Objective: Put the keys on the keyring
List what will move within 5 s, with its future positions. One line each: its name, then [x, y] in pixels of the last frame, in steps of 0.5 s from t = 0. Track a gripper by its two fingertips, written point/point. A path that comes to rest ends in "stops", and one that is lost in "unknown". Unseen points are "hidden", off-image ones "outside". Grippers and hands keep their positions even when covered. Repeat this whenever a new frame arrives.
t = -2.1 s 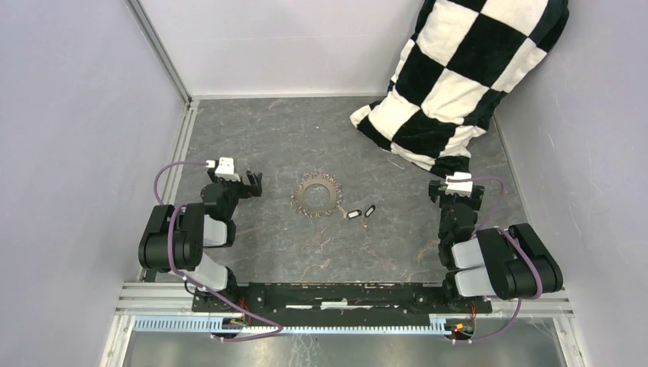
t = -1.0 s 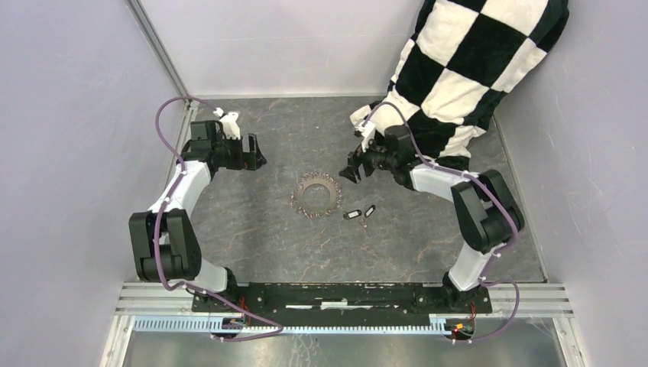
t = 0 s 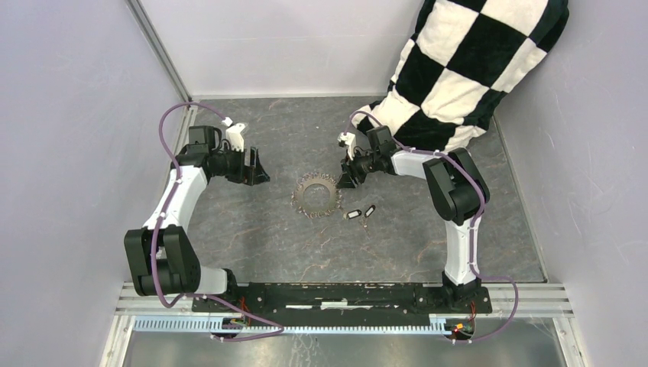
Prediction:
large metal keyring disc with small rings: [317, 195] [314, 197] [307, 207] [300, 223] [289, 220] [284, 232] [282, 232] [281, 234] [291, 243] [283, 248] [283, 248]
robot's left gripper: [252, 175]/[268, 178] [252, 172]/[268, 175] [260, 176]/[273, 189] [272, 200]/[273, 217] [277, 215]/[277, 226] [278, 212]/[277, 222] [276, 220]/[276, 220] [276, 220]/[276, 220] [278, 213]/[278, 213] [282, 204]/[282, 204] [279, 204]/[281, 217]
robot's right gripper: [337, 187]/[340, 180] [336, 189]/[336, 189] [318, 194]/[318, 194] [298, 213]/[298, 213] [286, 213]/[286, 213] [284, 223]/[284, 223] [280, 224]/[280, 224] [277, 226]/[277, 222] [291, 214]/[295, 187] [294, 211]/[302, 188] [312, 231]/[315, 216]

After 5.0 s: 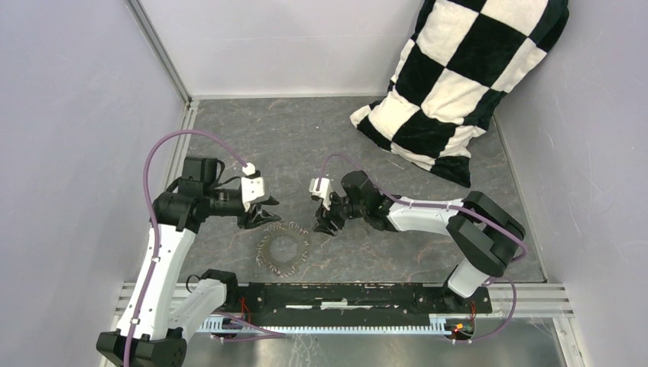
large metal keyring disc with small rings: [283, 248] [283, 248] [283, 248] [283, 248] [284, 248] [287, 242] [294, 229] [291, 231] [282, 236] [282, 240] [286, 242]
robot's left gripper: [279, 204]/[280, 218] [277, 203]/[279, 222] [277, 205]/[279, 224] [276, 206]/[278, 225] [275, 207]/[277, 226] [275, 208]/[277, 228] [278, 215]/[279, 235] [279, 223]/[279, 231] [280, 221]/[279, 236] [279, 224]/[279, 232] [279, 228]/[279, 228]
robot's right gripper: [313, 230]/[316, 215] [308, 241]/[310, 229] [305, 236]/[306, 232] [302, 233]/[302, 232] [303, 235]/[303, 235] [301, 221]/[301, 221] [293, 220]/[293, 220] [283, 224]/[283, 224] [279, 226]/[279, 226] [277, 229]/[277, 229] [276, 232]/[276, 221]

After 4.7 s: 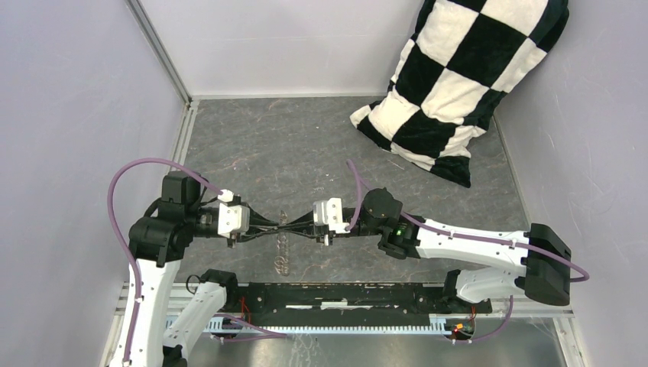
large metal keyring disc with small rings: [282, 242] [289, 242] [287, 249] [284, 253] [288, 254] [284, 245] [279, 238] [282, 252] [282, 255] [285, 246] [283, 243]
robot's right gripper: [277, 229]/[277, 229] [286, 230]/[286, 208] [296, 232]/[296, 214] [292, 232]/[292, 221] [283, 228]/[283, 228] [279, 218]/[279, 218] [290, 217]/[290, 217] [294, 214]/[300, 199] [294, 248]/[293, 225] [286, 238]/[285, 231] [278, 236]/[278, 230]

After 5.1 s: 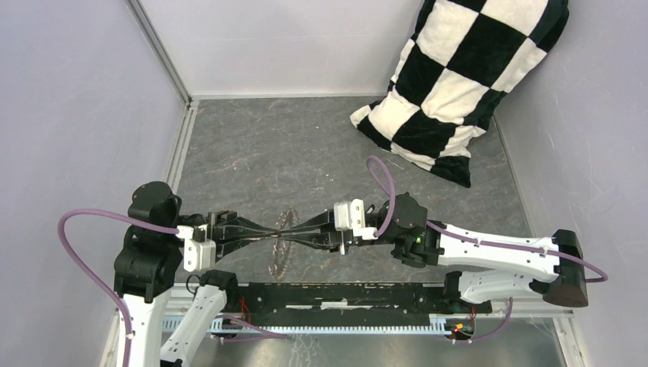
robot's left gripper: [278, 234]/[278, 234] [278, 233]/[278, 233] [278, 222]/[277, 235] [278, 221]/[278, 227] [277, 223]/[277, 227] [278, 227]/[278, 227] stops
robot's right gripper: [278, 234]/[278, 232] [275, 232]/[275, 232] [280, 218]/[280, 218] [278, 222]/[278, 222] [275, 228]/[275, 228] [272, 228]/[272, 228] [300, 233]/[300, 220] [289, 237]/[289, 223] [286, 243]/[284, 230] [280, 237]/[280, 235] [278, 227]/[278, 227]

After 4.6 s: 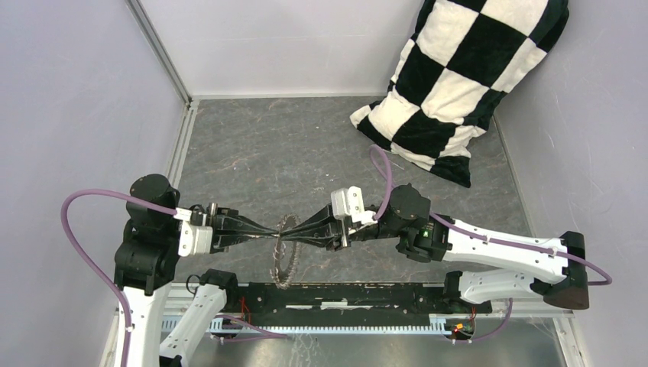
large metal keyring disc with small rings: [287, 251] [290, 249] [294, 247] [296, 246] [294, 251] [291, 256] [286, 252] [286, 257] [287, 267] [292, 249] [296, 236]
robot's left gripper: [278, 234]/[278, 234] [279, 228]/[278, 236] [279, 223]/[279, 227] [280, 222]/[280, 231] [282, 228]/[282, 228] [283, 235]/[283, 235] [281, 236]/[281, 236] [280, 247]/[280, 247] [278, 246]/[278, 246] [282, 235]/[282, 235] [291, 213]/[291, 213]
robot's right gripper: [280, 235]/[280, 235] [278, 225]/[278, 225] [287, 230]/[287, 230] [285, 228]/[285, 228] [283, 228]/[283, 228] [283, 232]/[283, 222] [308, 230]/[308, 220] [299, 232]/[300, 224] [296, 231]/[297, 224] [302, 228]/[303, 220] [322, 215]/[336, 187]

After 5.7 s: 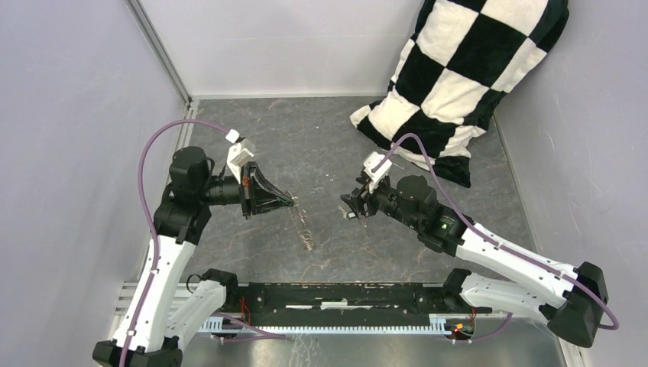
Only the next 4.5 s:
large metal keyring disc with small rings: [301, 222] [296, 227] [292, 231] [294, 226] [299, 232] [297, 235] stops
robot's left gripper: [293, 202]/[293, 202] [290, 214]/[290, 214] stops
robot's right gripper: [340, 196]/[354, 180] [307, 198]/[309, 179] [299, 214]/[299, 197] [355, 203]/[367, 189] [362, 212]/[370, 202] [354, 215]/[362, 204] [349, 216]/[355, 209] [344, 218]/[349, 212] stops

